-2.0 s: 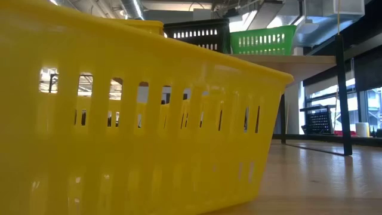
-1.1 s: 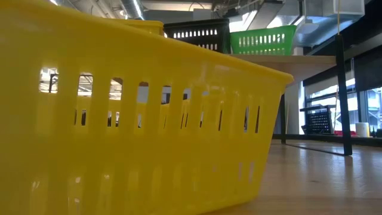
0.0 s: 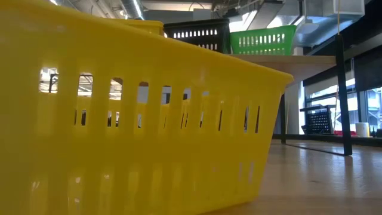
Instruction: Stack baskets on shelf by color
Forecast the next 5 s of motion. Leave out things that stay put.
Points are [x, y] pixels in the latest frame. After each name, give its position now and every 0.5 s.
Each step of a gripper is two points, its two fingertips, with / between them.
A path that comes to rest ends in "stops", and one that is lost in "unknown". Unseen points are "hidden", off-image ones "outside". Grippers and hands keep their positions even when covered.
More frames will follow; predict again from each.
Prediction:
green plastic basket: [262, 42] [262, 42] [262, 42] [262, 42] [262, 42] [263, 42] [265, 42] [267, 43] [268, 44] stops
green plastic basket: hidden hidden hidden hidden [250, 2] [262, 8] [265, 18] [268, 25] stops

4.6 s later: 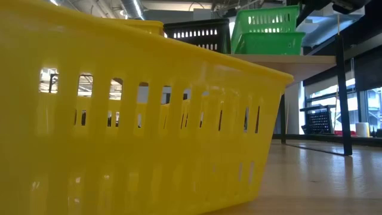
green plastic basket: [266, 29] [266, 27] [266, 24] [267, 24] [268, 29] [268, 38] stops

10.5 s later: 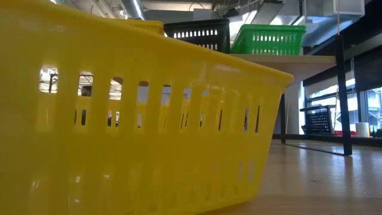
green plastic basket: hidden hidden hidden hidden hidden hidden hidden [242, 8] [258, 20] [268, 31] [270, 39]

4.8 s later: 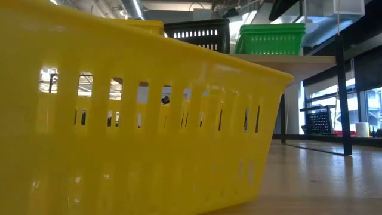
left gripper: outside outside outside outside [69, 57]/[98, 60] [72, 69]/[103, 72] [78, 94]/[102, 97] [97, 116]/[111, 116] [95, 124]/[107, 123] [95, 119]/[104, 119] outside

